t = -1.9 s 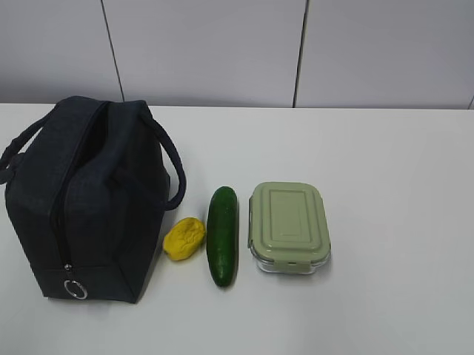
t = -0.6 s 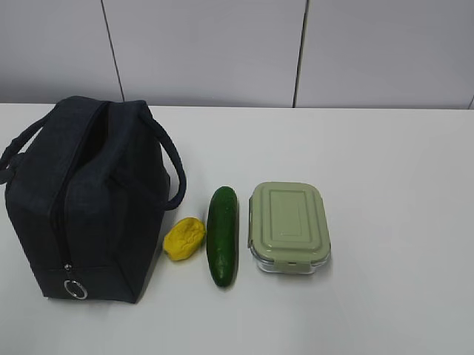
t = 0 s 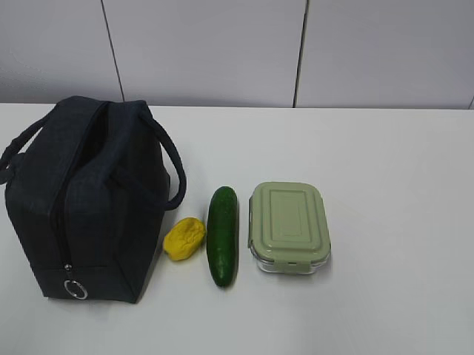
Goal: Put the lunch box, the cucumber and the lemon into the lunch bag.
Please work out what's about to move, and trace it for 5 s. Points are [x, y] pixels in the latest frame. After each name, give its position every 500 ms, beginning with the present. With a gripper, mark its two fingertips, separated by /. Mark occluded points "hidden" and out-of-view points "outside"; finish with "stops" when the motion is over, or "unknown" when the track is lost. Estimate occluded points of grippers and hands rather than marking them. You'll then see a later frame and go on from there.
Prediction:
green-lidded lunch box: [289, 227] [289, 227] [289, 227] [289, 227] [289, 227] [289, 227] [289, 227] [289, 227] [284, 227] [278, 228] [272, 236]
green cucumber: [222, 236] [222, 236] [222, 236] [222, 236] [222, 236] [222, 236] [222, 236] [222, 236] [222, 236] [221, 236] [212, 237]
robot's right gripper: outside outside [329, 238]/[342, 246] [380, 167]/[392, 187] [369, 193]/[384, 216] [348, 205]/[361, 225] [338, 207]/[349, 225] [327, 208]/[338, 225] [302, 213]/[314, 227] [290, 219]/[301, 233] [291, 221]/[299, 232]

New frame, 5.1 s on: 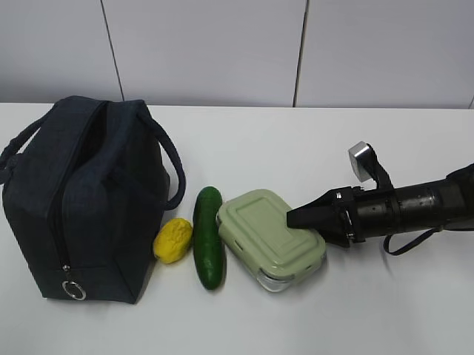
dark navy lunch bag: [89, 200] [89, 200] [89, 200] [89, 200] [89, 200] [88, 201] [81, 196] [72, 189] [66, 185] [69, 190] [73, 195]
green-lidded lunch box: [271, 239] [275, 243] [279, 239] [281, 242] [281, 243] [281, 243] [268, 216] [251, 182] [213, 147] [155, 126] [152, 147]
robot's left gripper: outside outside outside outside [3, 190]/[34, 188] [42, 197]/[47, 197] [27, 180]/[27, 180] [21, 165]/[21, 165] [22, 170]/[23, 170] [52, 175]/[52, 175] [48, 168]/[48, 168]
robot's right gripper: [291, 222]/[298, 232] [292, 227]/[298, 236] [297, 218]/[306, 226] [299, 221]/[307, 228] [299, 220]/[307, 228] [299, 220]/[307, 228] [299, 201]/[308, 211] [301, 159]/[309, 171] [238, 118]/[248, 131] [185, 87]/[197, 102] [187, 120]/[198, 134]

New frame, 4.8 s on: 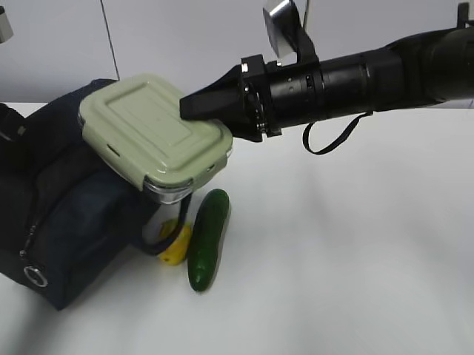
dark navy lunch bag: [73, 195] [74, 196] [76, 198] [85, 206] [94, 213] [91, 214] [84, 218] [84, 219] stops
green-lidded lunch box: [155, 137] [146, 169] [138, 201] [132, 201] [115, 200] [108, 204] [95, 217] [98, 223] [94, 233] [88, 237] [81, 235]
green cucumber: [207, 240] [207, 240] [207, 240] [211, 240] [216, 240] stops
robot's left gripper: [48, 168]/[48, 168] [60, 165]/[61, 165] [74, 161]/[74, 161] [78, 167]/[78, 167] [78, 172]/[78, 172] [91, 184]/[91, 184] [92, 184]/[92, 184] [91, 185]/[91, 185] [92, 186]/[92, 186] [94, 187]/[94, 187] [78, 193]/[78, 193]
robot's right gripper: [186, 105]/[197, 120] [176, 140]/[189, 153] [164, 161]/[177, 171] [155, 158]/[172, 166] [122, 165]/[139, 172] [126, 174]/[143, 182] [107, 183]/[126, 188] [109, 192]/[129, 196] [103, 197]/[124, 201] [158, 156]/[176, 163] [208, 174]/[231, 174]

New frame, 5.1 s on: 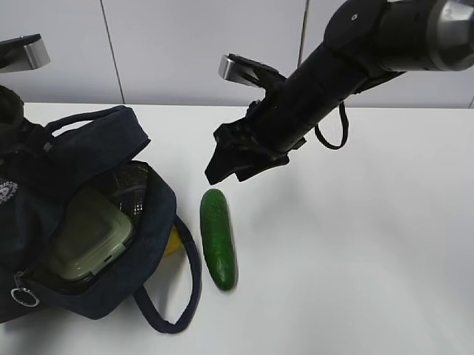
green cucumber: [218, 240] [218, 240] [218, 240] [217, 242] [210, 220] [160, 223] [126, 227] [104, 227] [69, 246] [50, 260] [50, 260]
robot's left gripper: [78, 191]/[79, 191] [79, 191]/[79, 191] [78, 191]/[78, 191] [78, 191]/[78, 191] [77, 191]/[77, 191] [76, 193]/[76, 193] [76, 195]/[76, 195] [77, 195]/[77, 195] [77, 197]/[77, 197] [75, 200]/[75, 200] [75, 201]/[75, 201]
robot's right gripper: [212, 177]/[236, 176] [207, 192]/[234, 185] [205, 217]/[231, 211] [208, 228]/[227, 225] [193, 209]/[212, 207] [149, 213]/[167, 218] [105, 185]/[122, 194] [98, 185]/[121, 195] [86, 173]/[110, 184] [143, 191]/[163, 199] [179, 191]/[200, 196]

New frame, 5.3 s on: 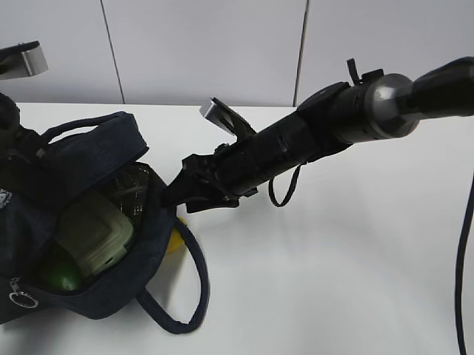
dark navy lunch bag: [79, 220] [77, 222] [76, 222] [71, 221] [77, 217] [86, 211] [83, 211] [75, 214] [72, 214] stops
green-lidded lunch box: [81, 236] [76, 238] [75, 238] [71, 239] [79, 230] [90, 219] [86, 220] hidden hidden hidden hidden
green cucumber: [50, 260] [47, 264] [47, 265] [47, 268] [56, 260] [68, 250] [63, 249] hidden hidden hidden hidden
yellow lemon: [170, 235] [171, 236] [169, 234] [169, 228] [172, 227] [175, 226] stops
robot's left gripper: [75, 201]/[75, 201] [74, 201]/[74, 201] [73, 203]/[73, 203] [72, 204]/[72, 204] [79, 202]/[79, 202] [92, 184]/[92, 184] [69, 189]/[69, 189] [59, 201]/[60, 201] [54, 196]/[56, 196] [50, 194]/[54, 194] [46, 195]/[51, 195]
robot's right gripper: [167, 200]/[188, 205] [158, 209]/[172, 213] [160, 207]/[168, 209] [149, 201]/[149, 201] [117, 154]/[117, 154] [113, 133]/[113, 133] [108, 138]/[108, 138] [103, 138]/[103, 138] [172, 151]/[172, 151] [202, 178]/[212, 171] [190, 212]/[206, 205]

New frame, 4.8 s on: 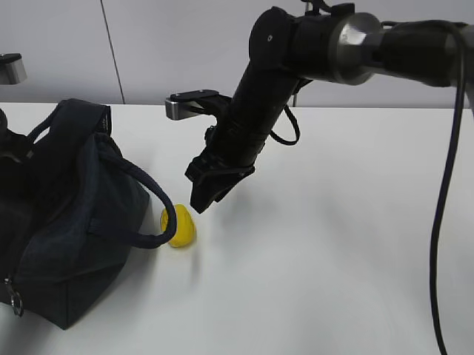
yellow lemon: [178, 226] [178, 226] [172, 228] [163, 231] [158, 232] [200, 219] [204, 168] [152, 157] [125, 136] [110, 134] [88, 171]
robot's left gripper: [47, 194]/[51, 195] [46, 194]/[52, 195] [46, 194]/[52, 195] [46, 194]/[52, 195] [46, 194]/[52, 194] [46, 194]/[52, 194] [46, 194]/[52, 194] [40, 182]/[46, 183] [35, 177]/[42, 177] [38, 171]/[44, 171] [37, 170]/[44, 171]
robot's right gripper: [199, 204]/[214, 196] [177, 206]/[195, 200] [167, 219]/[185, 215] [158, 226]/[176, 221] [159, 231]/[171, 227] [203, 216]/[210, 213] [208, 164]/[215, 162] [161, 151]/[168, 151] [135, 126]/[142, 128] [122, 124]/[129, 125] [99, 161]/[106, 162]

